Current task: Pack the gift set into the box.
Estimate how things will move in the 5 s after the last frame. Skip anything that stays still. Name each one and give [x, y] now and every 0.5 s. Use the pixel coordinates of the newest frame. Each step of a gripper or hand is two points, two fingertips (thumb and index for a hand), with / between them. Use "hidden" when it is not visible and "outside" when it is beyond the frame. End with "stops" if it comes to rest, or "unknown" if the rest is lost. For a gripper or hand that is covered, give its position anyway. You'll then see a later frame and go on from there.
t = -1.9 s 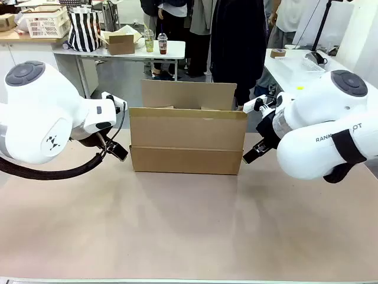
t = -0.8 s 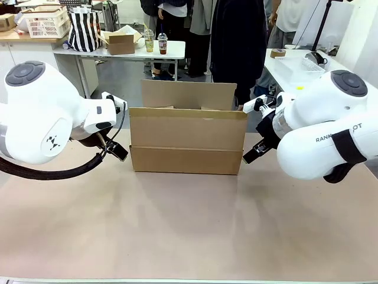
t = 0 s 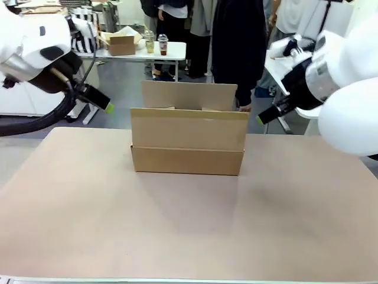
hand on the right: outside outside outside outside outside outside [322, 47]/[328, 51] outside [309, 28]/[315, 32] [306, 41]/[311, 45] [303, 54]/[306, 57]
robot's left gripper: [110, 111]/[85, 99] [121, 128]/[100, 116] [80, 91]/[92, 97] [56, 73]/[68, 95] [53, 77]/[68, 97] [87, 63]/[84, 82] [151, 67]/[121, 71] [162, 75]/[131, 74] [166, 70]/[133, 72] [182, 88]/[152, 87] [187, 100]/[160, 96]
robot's right gripper: [282, 107]/[258, 119] [267, 121]/[245, 131] [268, 80]/[262, 65] [293, 61]/[296, 33] [288, 65]/[290, 38] stops

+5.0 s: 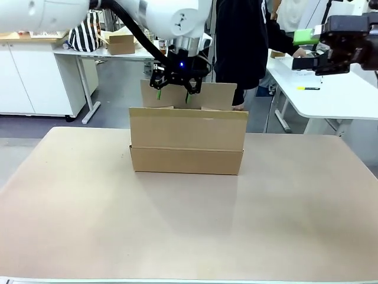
hand on the left: [243, 112]/[239, 119] [245, 112]/[240, 119] [304, 72]/[306, 75] outside [322, 50]/[325, 54] outside outside [326, 74]/[329, 78] [329, 77]/[327, 84] [325, 67]/[324, 74] [318, 49]/[321, 54]
hand on the right: [303, 54]/[306, 57] [290, 44]/[296, 47] outside outside outside outside outside outside outside outside outside
robot's left gripper: [187, 100]/[160, 96] [183, 113]/[157, 106] [175, 123]/[149, 114] [173, 127]/[149, 119] [175, 135]/[151, 127] [170, 138]/[146, 130] [164, 135]/[139, 126] [162, 125]/[137, 113] [153, 109]/[127, 96] [141, 102]/[114, 91] [130, 107]/[101, 101]

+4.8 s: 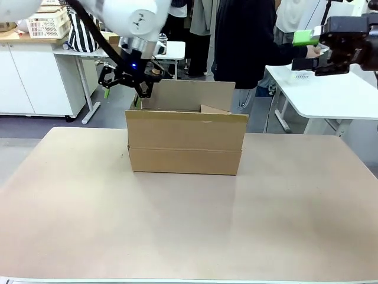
hand on the left: [318, 49]/[321, 54] outside outside outside outside [253, 104]/[246, 111] [249, 109]/[244, 115] [237, 108]/[234, 115] [249, 107]/[244, 114] outside outside
robot's left gripper: [134, 105]/[106, 97] [126, 111]/[97, 109] [116, 121]/[87, 123] [118, 127]/[90, 130] stops
robot's right gripper: [290, 66]/[292, 40] [290, 66]/[292, 40] [290, 66]/[292, 40] [290, 66]/[292, 40] [290, 66]/[292, 40] [248, 64]/[226, 45] [268, 91]/[240, 84] [262, 92]/[235, 86] [235, 104]/[209, 102] [222, 116]/[196, 118] [229, 119]/[204, 124]

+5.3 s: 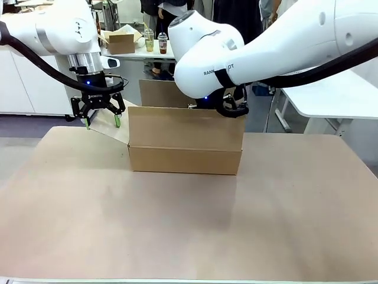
brown cardboard box: [182, 128] [182, 128] [182, 128] [182, 128] [182, 128] [182, 128] [184, 128] [189, 127] stops
white plastic basket with gift set: hidden hidden hidden hidden hidden hidden hidden hidden hidden [221, 71] [204, 69]
hand on the left: outside outside outside outside outside outside outside outside outside [191, 63]/[189, 69] [173, 58]/[169, 65]
hand on the right: outside outside outside outside outside outside outside outside outside [253, 63]/[255, 69] [236, 62]/[239, 68]
robot's right gripper: [230, 123]/[205, 128] [229, 125]/[205, 130] [224, 124]/[199, 129] [218, 122]/[192, 127] [216, 122]/[192, 127] [224, 124]/[201, 131] [226, 121]/[203, 128] [235, 111]/[211, 119] [250, 105]/[226, 111] [261, 98]/[235, 103] [271, 95]/[245, 98]

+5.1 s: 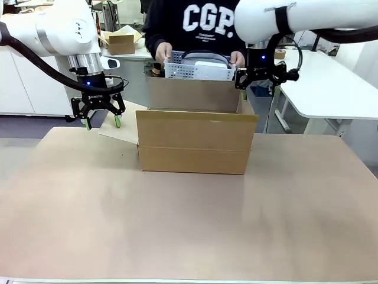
white plastic basket with gift set: [200, 68] [193, 62] [186, 55] [188, 51] [190, 52] [191, 68] [192, 84] [194, 116] hidden hidden hidden
hand on the left: [169, 57]/[165, 64] [160, 52]/[156, 59] [150, 46]/[147, 54] [150, 42]/[146, 50] [152, 42]/[148, 50] [152, 57]/[148, 64] [152, 71]/[147, 79] [156, 99]/[150, 106] [159, 111]/[153, 119] [161, 114]/[155, 121] [143, 74]/[144, 83]
hand on the right: [233, 62]/[236, 67] [227, 52]/[231, 59] [222, 43]/[226, 51] [225, 39]/[228, 47] [229, 40]/[233, 48] [230, 57]/[235, 64] [232, 75]/[237, 81] [234, 103]/[240, 109] [231, 114]/[238, 120] [230, 115]/[237, 122] [241, 73]/[237, 78]
robot's right gripper: [273, 96]/[246, 98] [278, 115]/[254, 109] [278, 131]/[260, 118] [281, 136]/[265, 121] stops

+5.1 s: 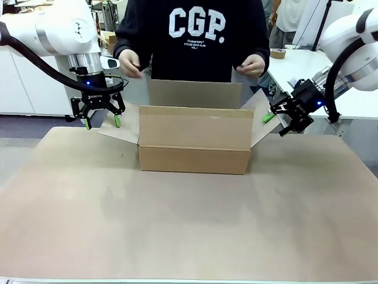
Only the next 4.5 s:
hand on the left: [139, 66]/[141, 76] outside outside outside outside [179, 76]/[185, 83] [185, 82]/[192, 91] [178, 113]/[179, 125] [164, 118]/[163, 129] [146, 102]/[137, 112]
hand on the right: [243, 64]/[237, 69] outside outside outside outside [242, 79]/[251, 93] [232, 82]/[247, 93] [223, 79]/[234, 98] [217, 100]/[222, 115] [214, 117]/[219, 126]
robot's left gripper: [117, 126]/[89, 129] [117, 126]/[89, 129] [117, 126]/[89, 129] [115, 115]/[87, 118] [82, 73]/[64, 89] [55, 73]/[62, 99] [58, 73]/[61, 98] stops
robot's right gripper: [280, 135]/[264, 121] [280, 135]/[264, 121] [280, 135]/[264, 121] [282, 127]/[266, 112] [304, 97]/[300, 66] [334, 105]/[350, 67] [324, 104]/[337, 66] stops

